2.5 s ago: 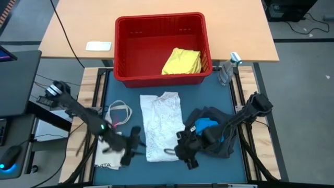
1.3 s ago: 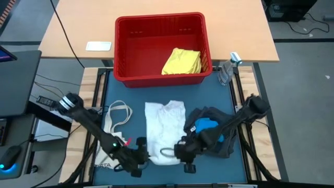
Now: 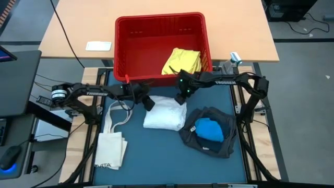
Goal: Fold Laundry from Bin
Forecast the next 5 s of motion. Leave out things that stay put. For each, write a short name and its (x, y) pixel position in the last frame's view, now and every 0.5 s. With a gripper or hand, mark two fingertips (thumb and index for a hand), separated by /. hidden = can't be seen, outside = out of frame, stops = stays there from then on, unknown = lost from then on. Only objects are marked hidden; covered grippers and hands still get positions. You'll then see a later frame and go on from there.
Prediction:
white shirt: (165, 113) (165, 114) (165, 115) (164, 116) (163, 129) (162, 156) (167, 166) stops
dark grey garment: (209, 132) (209, 132) (209, 132) (209, 132) (209, 132) (209, 132) (209, 132) (211, 135) (217, 144) (218, 147) (218, 147)
small blue cloth: (209, 130) (209, 130) (209, 130) (209, 130) (209, 130) (209, 130) (209, 130) (212, 135) (219, 147) (220, 151) (219, 150)
robot's left gripper: (150, 98)/(152, 100) (161, 100)/(163, 103) (158, 113)/(160, 116) (162, 105)/(164, 108) (151, 97)/(153, 99) (145, 107)/(147, 110) (147, 111)/(149, 114) (149, 107)/(151, 110) (148, 108)/(150, 111) (150, 104)/(152, 108) (139, 69)/(143, 72)
robot's right gripper: (176, 102)/(179, 99) (169, 110)/(171, 107) (169, 119)/(171, 116) (172, 107)/(174, 104) (159, 125)/(160, 124) (166, 159)/(166, 159) (178, 150)/(179, 149) (193, 125)/(193, 125) (202, 149)/(202, 149) (181, 143)/(182, 142) (161, 94)/(163, 91)

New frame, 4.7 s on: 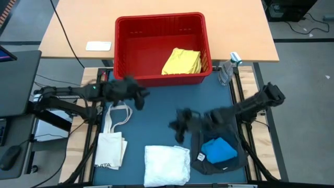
yellow shirt: (183, 63) (183, 63) (183, 64) (184, 66) (184, 68) (183, 69) (182, 71) (176, 66) (171, 64) (172, 76) (173, 89)
hand on the right: outside outside (193, 178)/(207, 161) (198, 169)/(209, 154) (202, 162)/(211, 150) (200, 167)/(209, 154) (199, 172)/(208, 158) (199, 177)/(207, 168) (198, 181)/(207, 176) outside outside
robot's left gripper: (148, 90)/(150, 94) (138, 67)/(142, 70) (147, 79)/(150, 82) (146, 80)/(150, 83) (145, 77)/(149, 79) (145, 65)/(149, 67) (143, 59)/(147, 60) (145, 57)/(149, 59) (148, 51)/(151, 53) (151, 40)/(153, 45) (162, 65)/(163, 71)
robot's right gripper: (169, 127)/(170, 125) (165, 74)/(168, 70) (177, 56)/(181, 52) (187, 52)/(191, 49) (186, 56)/(190, 53) (188, 64)/(191, 61) (184, 67)/(184, 67) (171, 64)/(171, 63) (172, 44)/(172, 44) (185, 39)/(185, 39) (183, 84)/(183, 84)

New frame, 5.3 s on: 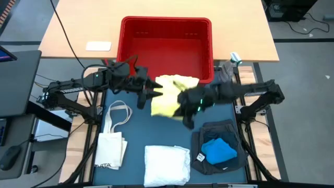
yellow shirt: (174, 96) (174, 110) (175, 124) (176, 113) (177, 108) (178, 109) (179, 110) (181, 111) stops
robot's left gripper: (163, 86)/(163, 92) (154, 110)/(153, 116) (153, 115)/(152, 122) (154, 92)/(155, 98) (163, 92)/(166, 97) (171, 102)/(173, 106) (165, 109)/(168, 113) (162, 106)/(166, 110) (160, 113)/(167, 117) (151, 132)/(151, 141) (149, 142)/(150, 153)
robot's right gripper: (174, 116)/(174, 115) (173, 148)/(173, 148) (172, 142)/(172, 142) (178, 101)/(178, 101) (181, 91)/(184, 85) (183, 108)/(186, 105) (191, 118)/(195, 115) (193, 110)/(198, 108) (188, 122)/(195, 120) (184, 146)/(188, 140) (180, 163)/(185, 155)

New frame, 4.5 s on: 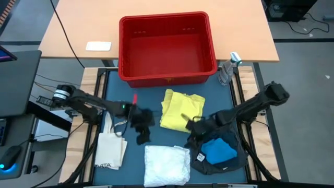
white shirt: (167, 166) (167, 166) (167, 166) (167, 167) (166, 168) (174, 144) (182, 120) (189, 99) (189, 92) (187, 88) (183, 100)
yellow shirt: (182, 111) (182, 111) (182, 111) (182, 111) (182, 111) (184, 109) (186, 107) (188, 96) (187, 91) (187, 89) (183, 100)
red plastic bin: (167, 49) (167, 49) (167, 49) (167, 49) (167, 49) (167, 49) (167, 49) (167, 46) (165, 41) stops
robot's left gripper: (151, 132)/(151, 141) (149, 142)/(150, 153) (153, 145)/(155, 156) (157, 152)/(157, 162) (155, 160)/(155, 160) (158, 135)/(158, 136) (170, 105)/(170, 105) (182, 87)/(183, 88) (179, 80)/(179, 81) (176, 77)/(177, 77) (166, 81)/(170, 83)
robot's right gripper: (184, 146)/(188, 140) (180, 163)/(185, 155) (183, 158)/(187, 149) (181, 161)/(185, 154) (176, 162)/(177, 161) (178, 143)/(178, 142) (189, 117)/(190, 117) (200, 97)/(201, 96) (202, 86)/(207, 84) (189, 87)/(192, 85) (186, 91)/(188, 89)

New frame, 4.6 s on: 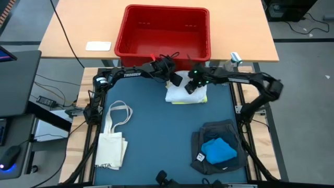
white shirt: (186, 87) (182, 103) (177, 119) (170, 152) (164, 158) stops
yellow shirt: (187, 88) (183, 103) (178, 119) (168, 146) (164, 153) stops
red plastic bin: (164, 39) (164, 39) (164, 39) (164, 39) (164, 39) (164, 39) (163, 54) (164, 56) stops
robot's left gripper: (176, 76)/(177, 77) (163, 81)/(167, 84) (155, 68)/(158, 72) (154, 72)/(157, 76) (152, 64)/(154, 68) (147, 45)/(150, 47) (152, 74)/(154, 77) (153, 69)/(156, 71) (158, 83)/(160, 87) (153, 118)/(158, 129) (136, 148)/(145, 153)
robot's right gripper: (188, 86)/(191, 84) (186, 93)/(188, 92) (181, 119)/(181, 118) (172, 150)/(173, 150) (168, 140)/(170, 139) (178, 100)/(183, 97) (186, 65)/(190, 63) (187, 63)/(190, 62) (182, 87)/(184, 84) (184, 118)/(188, 113) (184, 134)/(188, 126)

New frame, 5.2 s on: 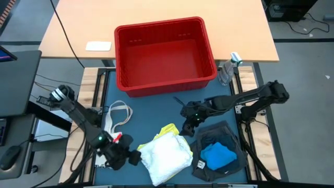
white shirt: (164, 158) (164, 158) (166, 158) (168, 157) (170, 150) (172, 129) (171, 97) (161, 62) (163, 67) (164, 69) (165, 69)
yellow shirt: (164, 153) (164, 153) (166, 154) (169, 154) (172, 149) (173, 128) (171, 95) hidden hidden hidden hidden
hand on the right: outside outside outside outside outside outside outside (197, 184)/(207, 173) (185, 179)/(197, 169) outside outside
robot's left gripper: (133, 155)/(142, 158) (140, 159)/(148, 161) (149, 160)/(158, 160) (155, 150)/(160, 151) (161, 145)/(162, 146) (166, 128)/(167, 128) (166, 93)/(167, 93) (155, 53)/(156, 54) (151, 63)/(152, 63) (148, 67)/(152, 67) (162, 54)/(164, 57)
robot's right gripper: (180, 135)/(184, 127) (178, 144)/(182, 135) (178, 148)/(183, 139) (170, 153)/(172, 147) (171, 146)/(172, 145) (174, 131)/(174, 129) (176, 97)/(175, 96) (169, 54)/(169, 55) (165, 60)/(167, 60) (172, 60)/(180, 60) (177, 47)/(185, 45)

